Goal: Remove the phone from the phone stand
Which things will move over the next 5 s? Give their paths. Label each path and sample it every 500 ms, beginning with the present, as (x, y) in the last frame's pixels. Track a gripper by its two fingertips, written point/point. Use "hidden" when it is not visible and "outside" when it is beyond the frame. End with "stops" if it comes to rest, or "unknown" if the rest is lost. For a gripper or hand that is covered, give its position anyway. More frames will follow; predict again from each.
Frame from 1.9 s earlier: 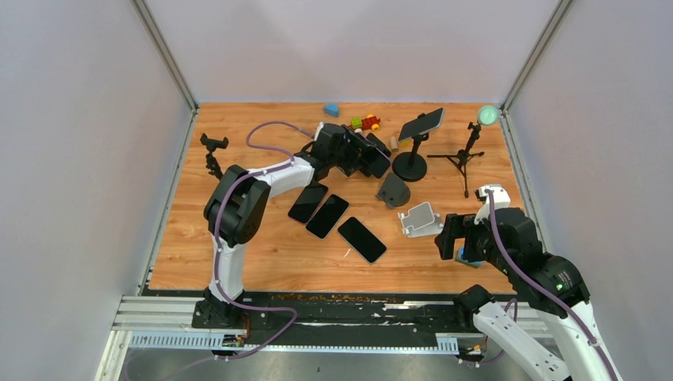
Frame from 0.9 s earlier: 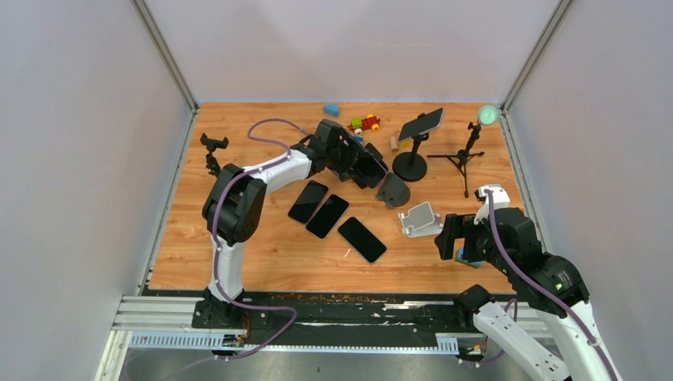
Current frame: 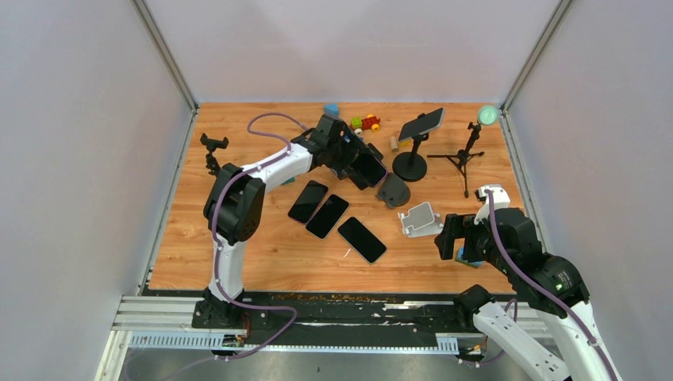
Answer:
black phone with purple edge: (368, 168) (368, 168) (368, 168) (368, 168) (368, 168) (367, 167) (367, 160) (334, 159) (278, 193) (271, 236) (273, 242)
robot's left gripper: (357, 172)/(372, 153) (355, 173)/(371, 154) (354, 175)/(372, 155) (355, 173)/(371, 155) (357, 172)/(371, 156) (357, 169)/(370, 154) (357, 157)/(371, 143) (320, 152)/(341, 145) (265, 187)/(289, 185) (260, 233)/(282, 228) (263, 246)/(284, 239)

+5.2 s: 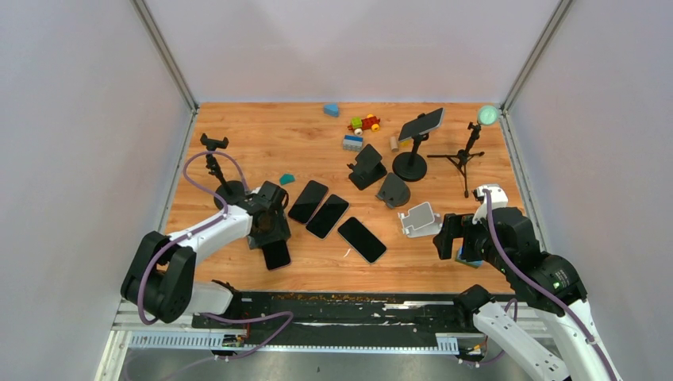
robot's left gripper: (262, 246)/(284, 239) (254, 244)/(281, 235) (244, 208)/(275, 200) (244, 193)/(276, 194) (253, 191)/(283, 197) (297, 161)/(320, 177) (361, 116)/(373, 142) (393, 130)/(408, 155) (394, 157)/(421, 170) (399, 158)/(426, 166) (404, 158)/(426, 162)
robot's right gripper: (435, 239)/(470, 235) (435, 239)/(469, 235) (435, 226)/(470, 224) (465, 210)/(499, 221) (476, 203)/(507, 218) (472, 203)/(504, 216) (473, 209)/(505, 219) (478, 212)/(511, 222) stops

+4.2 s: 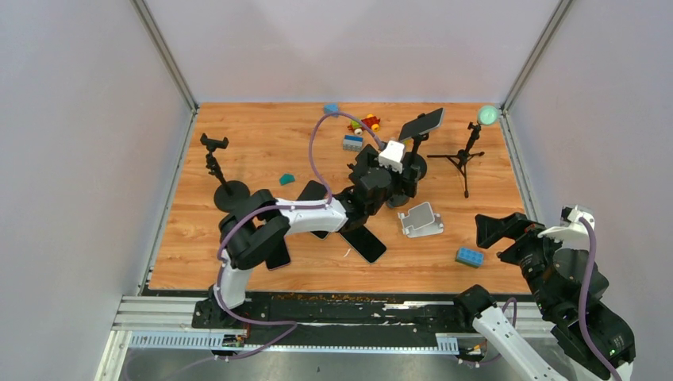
robot's left gripper: (392, 162)/(419, 172) (403, 154)/(426, 160) (405, 155)/(428, 160) (409, 150)/(430, 155) (408, 147)/(427, 150) (411, 143)/(421, 144) (416, 142)/(417, 143) (414, 144)/(418, 145) (408, 148)/(419, 152) (406, 139)/(427, 146) (407, 138)/(424, 142)

